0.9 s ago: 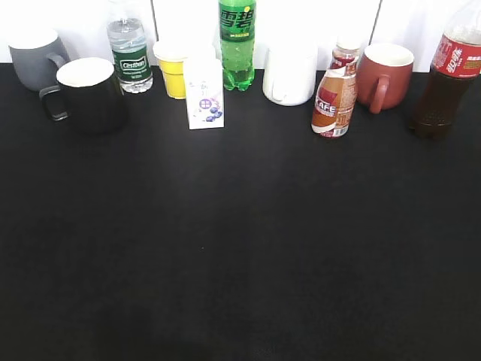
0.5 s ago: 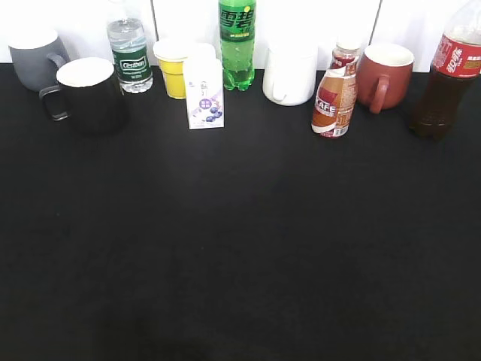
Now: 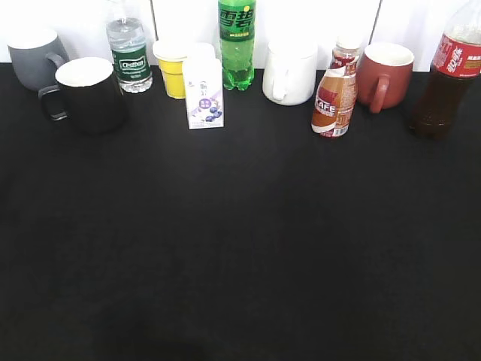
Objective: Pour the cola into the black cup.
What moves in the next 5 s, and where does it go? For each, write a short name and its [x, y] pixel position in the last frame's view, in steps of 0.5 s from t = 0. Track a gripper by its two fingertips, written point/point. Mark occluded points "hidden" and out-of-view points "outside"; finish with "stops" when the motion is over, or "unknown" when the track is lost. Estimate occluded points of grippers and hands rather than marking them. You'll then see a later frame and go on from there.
black mug with white interior: [88, 96] [83, 102] [79, 107] [75, 113] [74, 109] [93, 120] [148, 147] [164, 158] [164, 163] [164, 160] [162, 156]
cola bottle with red label: [453, 69] [453, 69] [453, 69] [453, 69] [453, 69] [459, 58] [359, 45] [292, 55] [263, 75] [266, 75] [268, 68]
robot's left gripper: outside [36, 107]/[58, 107] [38, 89]/[42, 90] [41, 89]/[45, 90] [41, 83]/[45, 84] [53, 90]/[57, 91] [142, 117]/[145, 119] [142, 113]/[145, 115] [141, 122]/[144, 124] [142, 117]/[145, 119] [142, 118]/[145, 120]
robot's right gripper: outside outside outside outside [427, 100]/[470, 105] [434, 102]/[461, 102] [314, 75]/[344, 54] [283, 86]/[301, 51] [302, 75]/[312, 40] [308, 64]/[315, 29] [310, 61]/[317, 26]

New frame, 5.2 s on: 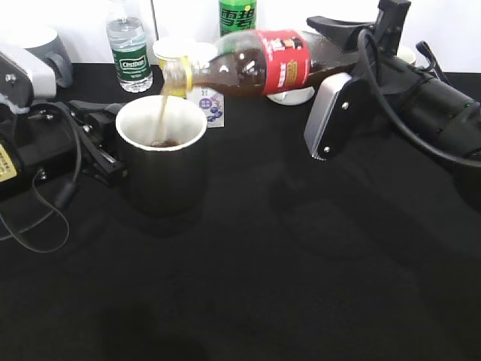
black mug with white interior: [161, 154] [139, 126] [116, 114] [94, 103] [86, 99] stops
cola bottle with red label: [269, 63] [330, 27] [391, 33] [452, 39] [468, 45] [460, 52] [458, 58] [456, 64] stops
robot's left gripper: [138, 114]/[141, 116] [104, 94]/[108, 95] [30, 99]/[33, 99] [41, 95]/[57, 94] [4, 98]/[24, 98] [24, 103]/[44, 104] [24, 102]/[44, 102] [25, 108]/[45, 109] outside outside outside
robot's right gripper: [308, 60]/[319, 25] [298, 41]/[327, 21] [397, 49]/[432, 46] [427, 51]/[462, 53] [466, 58]/outside [438, 84]/[463, 85] [431, 93]/[462, 94] [442, 100]/outside outside outside outside

